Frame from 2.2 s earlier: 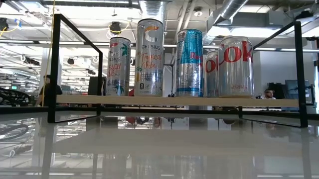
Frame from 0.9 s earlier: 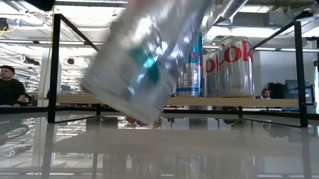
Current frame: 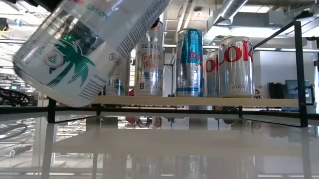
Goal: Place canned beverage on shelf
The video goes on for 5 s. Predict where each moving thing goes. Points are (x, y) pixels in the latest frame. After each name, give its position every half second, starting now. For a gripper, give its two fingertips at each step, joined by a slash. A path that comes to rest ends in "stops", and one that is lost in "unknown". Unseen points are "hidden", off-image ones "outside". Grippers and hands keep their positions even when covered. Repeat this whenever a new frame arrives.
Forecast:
Celsius Peach Vibe can: (97, 31) (78, 30) hidden hidden hidden hidden hidden hidden hidden hidden hidden
robot's left gripper: (153, 11)/outside (143, 18)/outside outside outside outside outside outside outside outside outside outside
robot's right gripper: outside outside outside outside outside/(143, 6) outside outside outside outside outside outside

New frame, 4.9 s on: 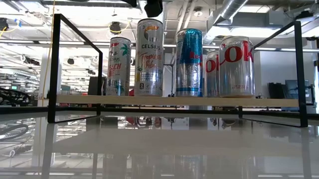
Celsius Peach Vibe can: hidden hidden hidden hidden (75, 0) (78, 1) (82, 3) (87, 6) (92, 9) (92, 8) (88, 12)
robot's right gripper: outside outside outside/(115, 12) outside/(138, 20) outside outside outside outside outside/(97, 4) outside/(97, 3) outside/(103, 4)

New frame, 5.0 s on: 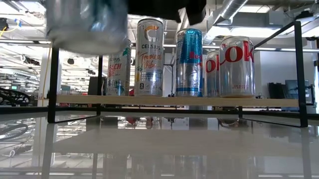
Celsius Peach Vibe can: (88, 12) (65, 13) (42, 14) (35, 14) hidden hidden hidden hidden hidden hidden hidden
robot's right gripper: outside/(103, 4) outside/(159, 20) outside/(167, 44) (83, 85)/(142, 111) outside/(133, 18) outside outside outside outside outside (132, 8)/(155, 28)

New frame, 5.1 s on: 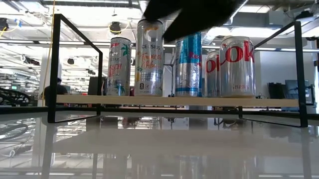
Celsius Peach Vibe can: hidden hidden (114, 35) (112, 46) (107, 50) (103, 55) stops
robot's left gripper: outside outside (125, 11)/(123, 0) (125, 24)/(122, 15) (123, 30)/(120, 21) (123, 34)/(118, 22) (122, 33)/(117, 22) (124, 27)/(120, 18) stops
robot's right gripper: (143, 18)/(162, 37) outside/(181, 15) outside/(177, 5) outside outside outside (166, 2)/(167, 3) (164, 4)/(165, 5) (165, 4)/(166, 6) (165, 5)/(166, 7) (163, 7)/(164, 9)

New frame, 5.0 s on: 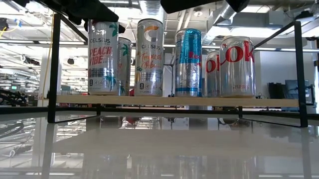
robot's left gripper: (125, 27)/(119, 17) (125, 27)/(119, 18) (130, 12)/outside outside (91, 3)/outside (77, 11)/outside (76, 31)/(59, 13) (75, 41)/(55, 25) (70, 50)/(45, 34) (73, 37)/(45, 22) (74, 45)/(49, 31)
robot's right gripper: (163, 7)/(164, 9) (162, 8)/(163, 10) (162, 9)/(163, 11) outside outside outside (255, 26)/(254, 26) (261, 59)/(260, 60) (261, 65)/(261, 66) stops

